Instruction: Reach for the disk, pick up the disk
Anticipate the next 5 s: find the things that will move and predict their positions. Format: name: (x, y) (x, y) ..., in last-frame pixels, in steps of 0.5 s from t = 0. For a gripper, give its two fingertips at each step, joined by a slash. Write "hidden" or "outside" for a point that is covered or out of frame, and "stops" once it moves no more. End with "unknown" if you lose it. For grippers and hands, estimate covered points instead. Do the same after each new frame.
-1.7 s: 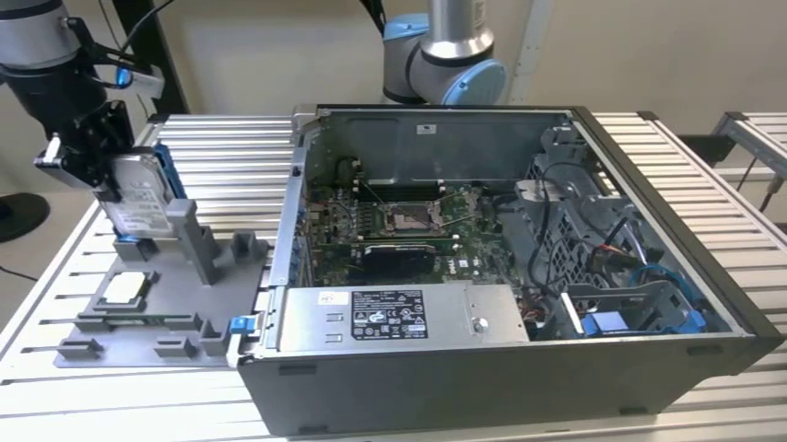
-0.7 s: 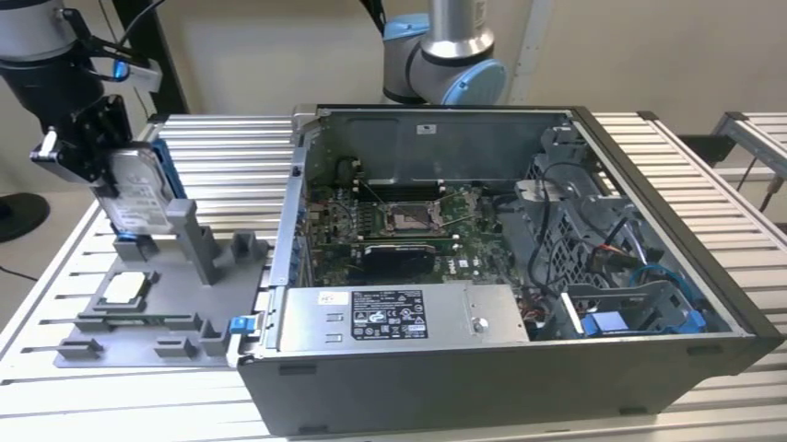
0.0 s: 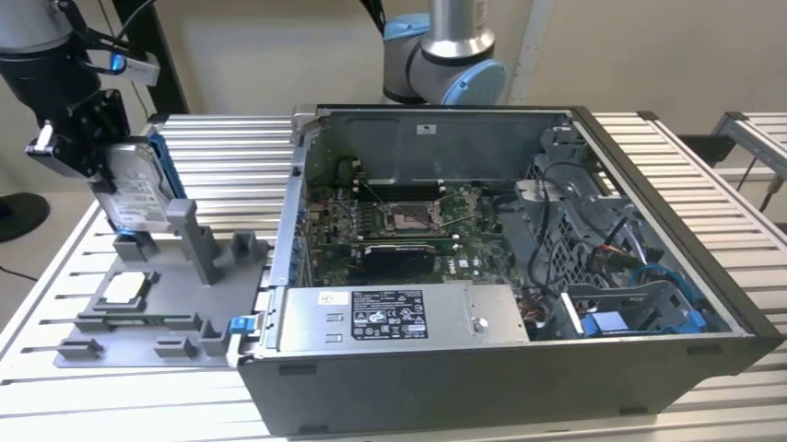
hard disk in blue caddy: (136, 185) (134, 182) (132, 177) (129, 172) (126, 168) (124, 164) (122, 161) (121, 158) (119, 154) (117, 150) (115, 146)
black two-finger gripper: (105, 193)/(109, 184) (102, 189)/(107, 180) (100, 185)/(105, 176) (97, 180)/(102, 171) (94, 175)/(99, 167) (92, 172)/(97, 163) (89, 168)/(95, 160) (88, 165)/(94, 157) (86, 161)/(92, 153) (83, 157)/(89, 149) (81, 154)/(87, 145)

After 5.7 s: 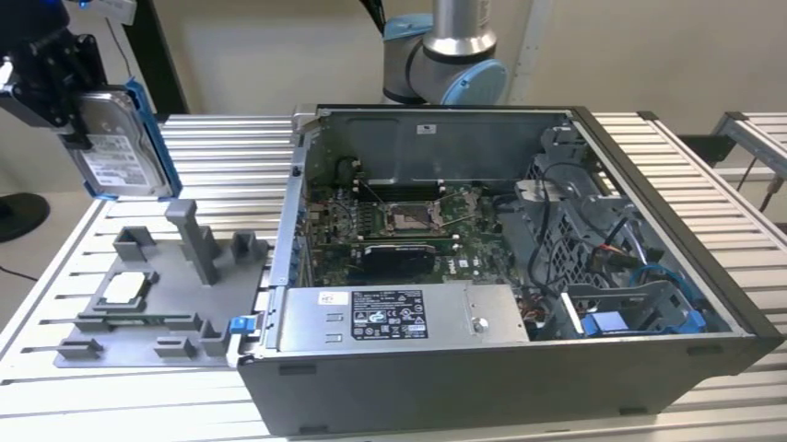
hard disk in blue caddy: (112, 141) (110, 138) (107, 133) (102, 126) (98, 118) (94, 109) (90, 102) (87, 96) (84, 91) (82, 86) (77, 78)
black two-finger gripper: (77, 149)/(84, 140) (75, 145)/(81, 137) (72, 141)/(78, 132) (67, 133)/(74, 125) (63, 125)/(70, 118) (58, 116)/(66, 109) (54, 109)/(62, 102) (50, 103)/(58, 96) (47, 98)/(55, 91) (44, 93)/(51, 86) (39, 85)/(47, 78)

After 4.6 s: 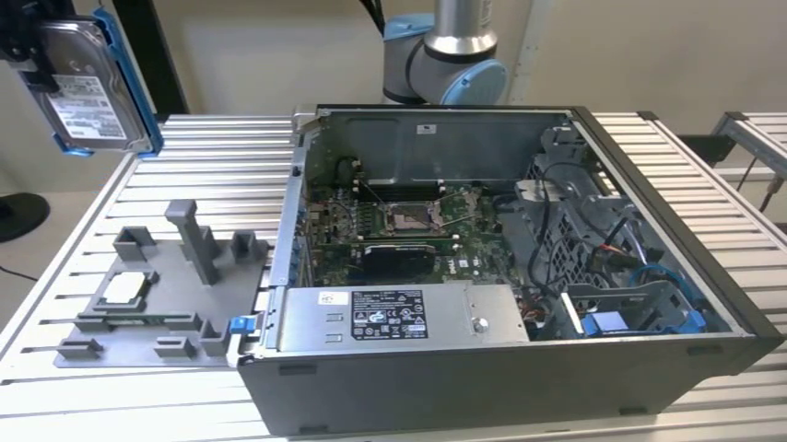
hard disk in blue caddy: (81, 85) (77, 76) (72, 69) (68, 62) (64, 55) (60, 45) (55, 35) (51, 26) (47, 18) (59, 20) (79, 22)
black two-finger gripper: (43, 92)/(50, 85) (38, 84)/(47, 76) (34, 75)/(43, 68) (29, 68)/(38, 61) (25, 59)/(33, 53) (20, 49)/(28, 43) (12, 38)/(22, 33) (7, 28)/(16, 23) (2, 21)/(12, 16) (16, 23)/(25, 18) (37, 24)/(46, 19)

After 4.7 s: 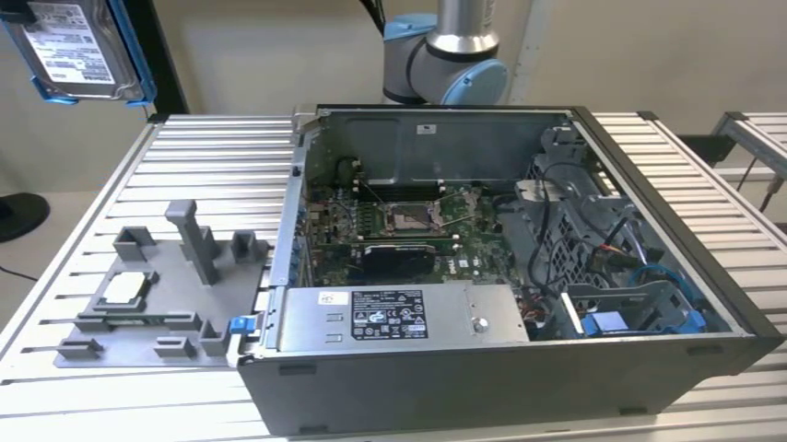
hard disk in blue caddy: (64, 21) (89, 23) (115, 26) (143, 29) (166, 31) (187, 32) (205, 34) (223, 35) (238, 36) (252, 37) (269, 38)
black two-finger gripper: (21, 23)/(31, 18) (48, 25)/(57, 20) (76, 27)/(85, 22) (107, 29)/(115, 24) (130, 31)/(137, 26) (152, 32)/(158, 27) (171, 34)/(176, 29) (188, 35)/(193, 30) (204, 36)/(209, 31) (220, 37)/(224, 32) (238, 38)/(241, 33)

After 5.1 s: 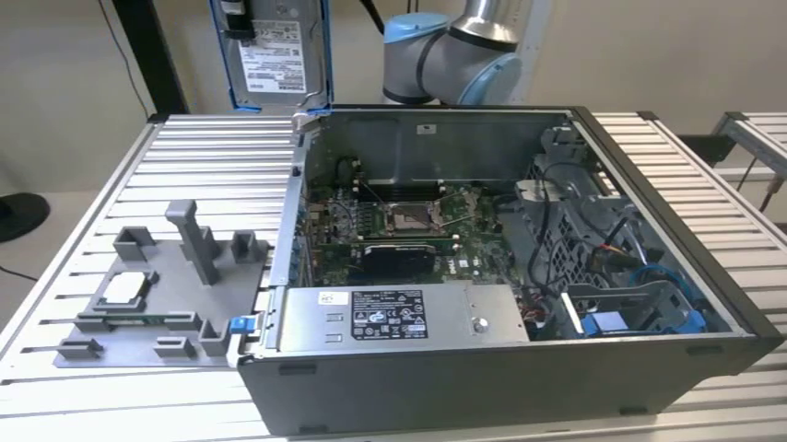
hard disk in blue caddy: (272, 38) (287, 38) (302, 39) (318, 39) (328, 40) (336, 40) (345, 40) (355, 41) (371, 41) (387, 41) (401, 42)
black two-finger gripper: (241, 38)/(245, 33) (257, 39)/(260, 34) (273, 40)/(275, 35) (288, 40)/(291, 35) (299, 41)/(301, 36) (307, 41)/(309, 36) (316, 41)/(318, 37) (327, 42)/(328, 37) (344, 42)/(345, 37) (360, 43)/(361, 38) (374, 45)/(374, 40)

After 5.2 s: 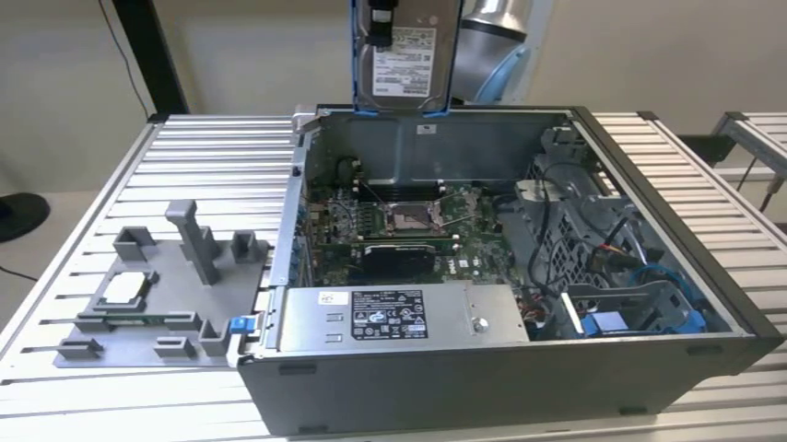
hard disk in blue caddy: (407, 43) (420, 45) (437, 47) (451, 48) (466, 50) (479, 52) (493, 53) (506, 54) (518, 55) (527, 56) (536, 57)
black two-finger gripper: (380, 45)/(380, 41) (393, 48)/(393, 43) (411, 50)/(411, 45) (426, 52)/(425, 47) (441, 54)/(440, 49) (455, 55)/(454, 51) (469, 57)/(468, 52) (483, 59)/(481, 54) (494, 60)/(492, 55) (505, 61)/(502, 56) (514, 62)/(511, 57)

